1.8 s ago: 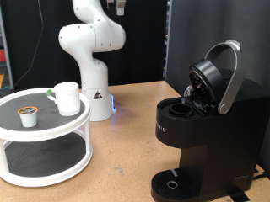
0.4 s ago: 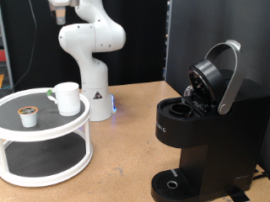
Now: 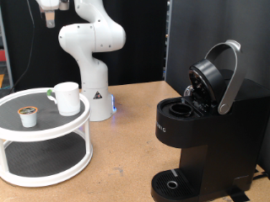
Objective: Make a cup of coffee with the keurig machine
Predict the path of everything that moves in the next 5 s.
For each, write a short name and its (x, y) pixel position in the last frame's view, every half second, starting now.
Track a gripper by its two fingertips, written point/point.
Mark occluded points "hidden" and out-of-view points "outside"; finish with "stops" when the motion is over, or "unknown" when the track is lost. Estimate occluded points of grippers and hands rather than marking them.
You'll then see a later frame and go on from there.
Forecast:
white coffee pod with orange rim: (28, 117) (28, 117) (28, 117) (28, 117) (28, 117) (28, 117) (28, 117) (28, 116) (28, 116) (26, 100) (27, 86)
white robot gripper: (51, 27)/(51, 19) (26, 35)/(30, 26) (16, 44)/(22, 35) (19, 64)/(24, 53) (24, 83)/(28, 70) (29, 102)/(32, 86) (30, 115)/(32, 100) (29, 118)/(31, 106) (28, 120)/(29, 113) (26, 102)/(27, 96) (28, 87)/(29, 82)

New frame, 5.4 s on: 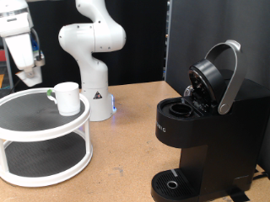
white coffee pod with orange rim: (30, 77) (61, 72) (87, 69) (105, 67) (126, 66) (140, 68) (153, 72) (163, 77) (165, 88) (177, 96) (179, 100)
white robot gripper: (30, 77)/(32, 72) (61, 72)/(62, 68) (86, 69)/(86, 65) (104, 67)/(103, 63) (126, 66)/(124, 62) (141, 69)/(138, 65) (154, 73)/(150, 69) (165, 79)/(160, 74) (167, 90)/(162, 85) (179, 98)/(173, 93) (181, 102)/(175, 97)

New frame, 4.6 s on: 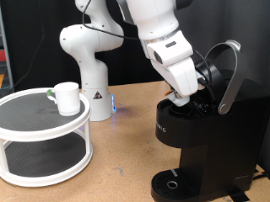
white coffee pod with orange rim: (178, 96) (179, 101) (179, 103) (179, 105) (180, 107) (181, 107) (182, 107) (182, 107) (182, 108) stops
white robot gripper: (180, 98)/(174, 93) (181, 103)/(175, 98) (181, 105)/(175, 100) (183, 109)/(176, 103) (188, 114)/(178, 102) (193, 111)/(177, 94) (189, 99)/(172, 83) (183, 102)/(167, 86) (180, 107)/(165, 90) (180, 109)/(164, 92) (179, 110)/(164, 93)

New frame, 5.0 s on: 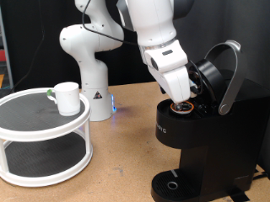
white robot gripper: (179, 110)/(164, 93) (180, 109)/(167, 92) (182, 103)/(169, 87) (183, 91)/(170, 77) (185, 75)/(172, 64) (191, 51)/(176, 45) (198, 44)/(183, 39) (215, 43)/(202, 39) (232, 42)/(221, 39) (246, 43)/(238, 41) (244, 45)/(239, 44)

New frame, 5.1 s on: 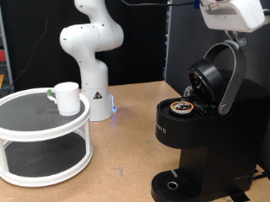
black Keurig lid with silver handle: (216, 77) (206, 79) (198, 86) (194, 97) (192, 103) stops
white robot gripper: (243, 45)/(239, 44) (221, 43)/(216, 42) (192, 54)/(188, 52) (173, 76)/(169, 74) (167, 98)/(164, 95) (169, 98)/(166, 95) (187, 80)/(183, 78) (190, 74)/(187, 72) (180, 72)/(177, 70) (166, 67)/(164, 66) (150, 58)/(149, 56)

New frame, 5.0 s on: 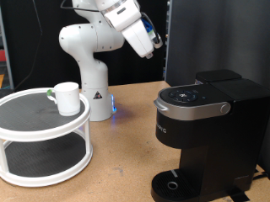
white robot gripper: (150, 58)/(149, 56) (139, 58)/(138, 56) (130, 51)/(130, 49) (116, 45)/(118, 42) (109, 52)/(112, 48) (93, 43)/(96, 40) (84, 45)/(86, 41) (70, 36)/(72, 32) (64, 39)/(66, 35) (62, 50)/(64, 47) (59, 63)/(62, 59)

